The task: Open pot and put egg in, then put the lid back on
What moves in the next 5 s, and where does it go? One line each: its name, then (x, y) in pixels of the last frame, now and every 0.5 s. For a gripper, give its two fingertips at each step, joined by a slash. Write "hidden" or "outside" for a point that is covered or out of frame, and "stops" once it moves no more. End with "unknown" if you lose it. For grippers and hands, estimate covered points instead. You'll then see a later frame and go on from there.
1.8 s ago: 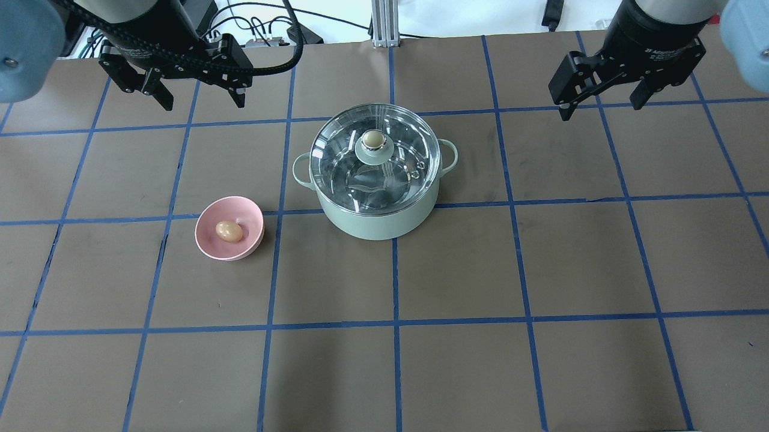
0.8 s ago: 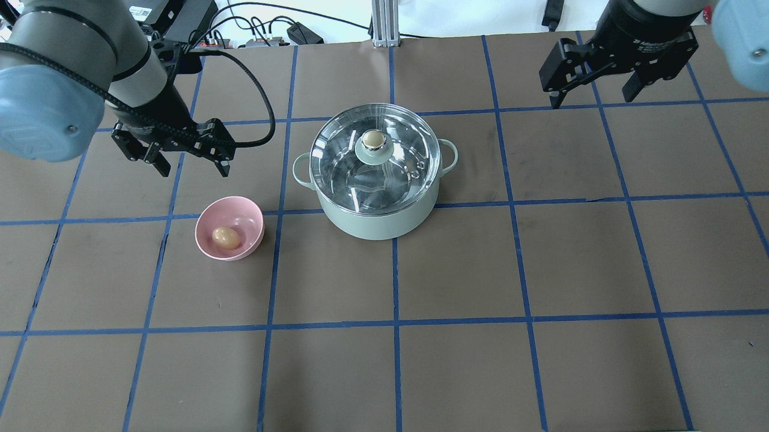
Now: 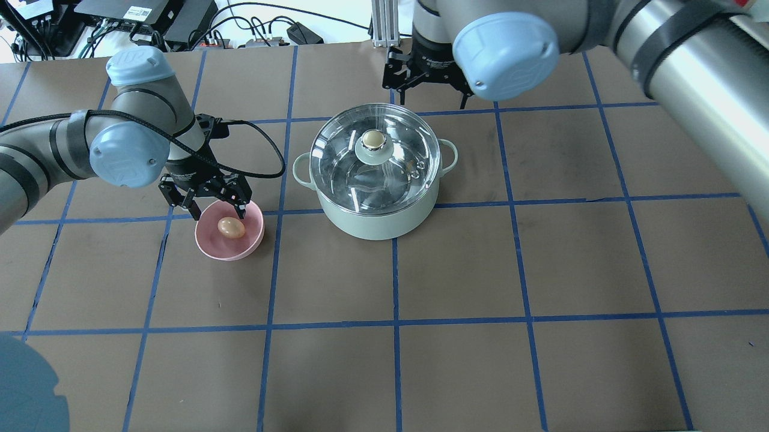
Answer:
brown egg: (231, 227) (226, 235) (229, 229) (234, 230) (231, 219) (227, 208) (235, 192) (286, 154) (358, 162) (377, 184) (377, 184)
glass pot lid with knob: (375, 158) (375, 158) (375, 158) (375, 158) (408, 137) (442, 116) (490, 98) (594, 96) (605, 107) (603, 110) (597, 113)
robot's left gripper: (200, 215)/(242, 213) (209, 225)/(247, 224) (214, 231)/(251, 230) (218, 233)/(251, 232) (224, 233)/(244, 232) (220, 225)/(241, 224) (222, 193)/(245, 191) (276, 161)/(301, 157) (353, 169)/(376, 164) (368, 189)/(389, 184) (367, 187)/(391, 182)
robot's right gripper: (423, 95)/(479, 98) (370, 126)/(420, 129) (354, 147)/(402, 149) (355, 147)/(396, 148) (361, 147)/(389, 148) (369, 131)/(396, 131) (464, 83)/(494, 82) (579, 77)/(614, 72) (594, 90)/(629, 86) (591, 93)/(626, 89) (591, 95)/(625, 91)

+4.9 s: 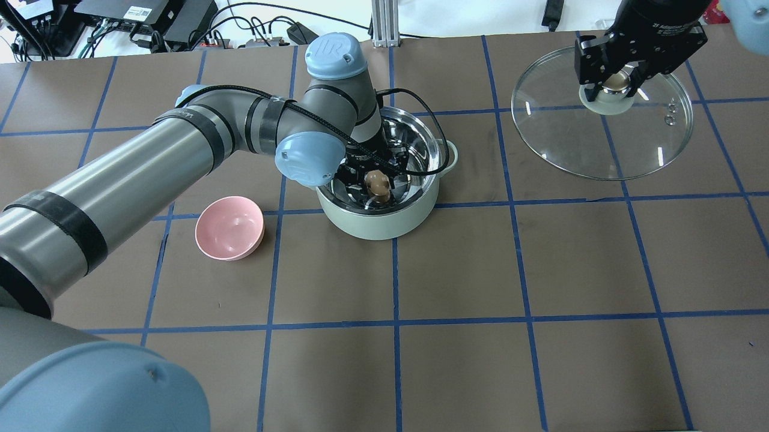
glass pot lid with knob: (602, 113) (576, 113) (550, 113) (503, 119) (447, 132) (406, 148) (382, 161) (376, 163) stops
robot's left gripper: (368, 189)/(390, 184) (354, 176)/(399, 166) (331, 178)/(384, 167) (300, 192)/(363, 182) (216, 163)/(279, 163) (172, 155)/(235, 159) (189, 144)/(250, 144) (187, 136)/(247, 137) stops
robot's right gripper: (591, 95)/(626, 91) (590, 96)/(624, 92) (567, 96)/(601, 93) (475, 102)/(507, 102) (451, 111)/(482, 111) (402, 125)/(430, 127) (370, 146)/(397, 148) (364, 150)/(391, 152) stops

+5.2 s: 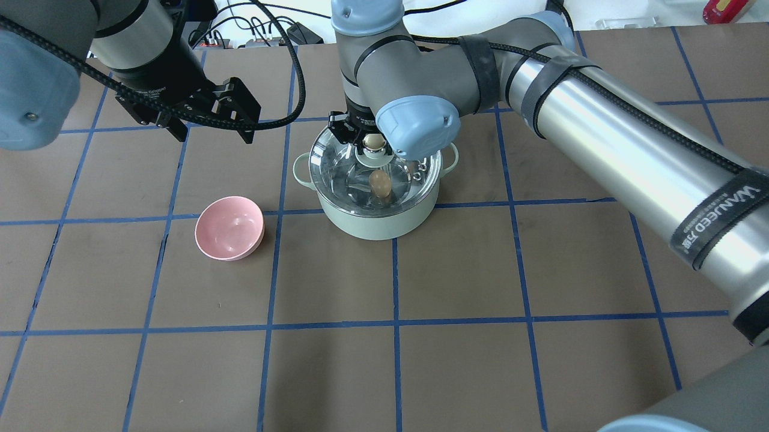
brown egg: (381, 184) (393, 181) (405, 178) (414, 177) stops
robot's right gripper: (364, 150)/(389, 150) (365, 147)/(390, 147) (365, 147)/(390, 147) (364, 148)/(390, 148) (362, 144)/(387, 144) (363, 145)/(389, 144) (364, 146)/(389, 145) (364, 147)/(389, 147) (358, 144)/(397, 143) (401, 119)/(457, 117) (515, 89)/(579, 92)

